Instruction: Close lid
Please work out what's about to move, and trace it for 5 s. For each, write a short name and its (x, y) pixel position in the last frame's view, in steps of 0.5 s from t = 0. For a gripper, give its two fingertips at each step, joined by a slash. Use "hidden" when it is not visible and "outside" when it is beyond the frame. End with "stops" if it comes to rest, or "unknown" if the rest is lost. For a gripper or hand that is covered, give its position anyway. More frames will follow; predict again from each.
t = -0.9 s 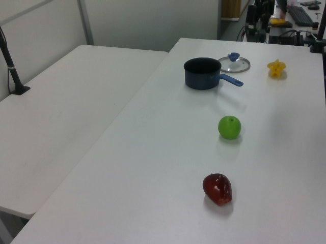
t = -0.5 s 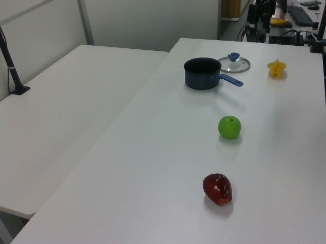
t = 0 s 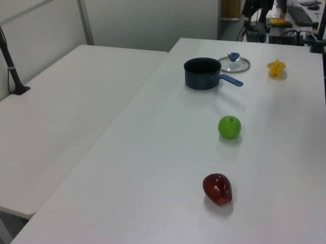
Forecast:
glass lid with blue knob: (234, 64) (234, 64) (234, 64) (234, 64) (234, 64) (234, 64) (233, 64) (232, 57) (224, 48) (207, 52) (201, 60)
gripper: (260, 22)/(246, 27) (253, 35)/(238, 39) (250, 49)/(235, 52) (247, 51)/(232, 55) (244, 51)/(230, 54) (241, 56)/(227, 59) (237, 56)/(227, 59) (236, 52)/(227, 54) (230, 41)/(219, 43) (212, 44)/(202, 46) (204, 53)/(194, 56)

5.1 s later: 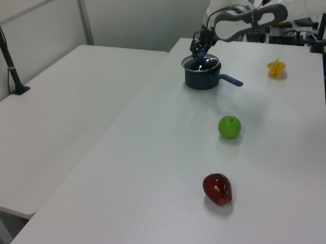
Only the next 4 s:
glass lid with blue knob: (200, 62) (201, 63) (202, 63) (207, 60) (214, 57) (213, 61) (211, 63) stops
gripper: (204, 54)/(194, 58) (205, 55)/(195, 59) (205, 54)/(195, 58) (211, 52)/(201, 56) (218, 48)/(208, 51) (217, 53)/(207, 57) (215, 55)/(204, 58) (216, 54)/(203, 58) (224, 44)/(209, 48)

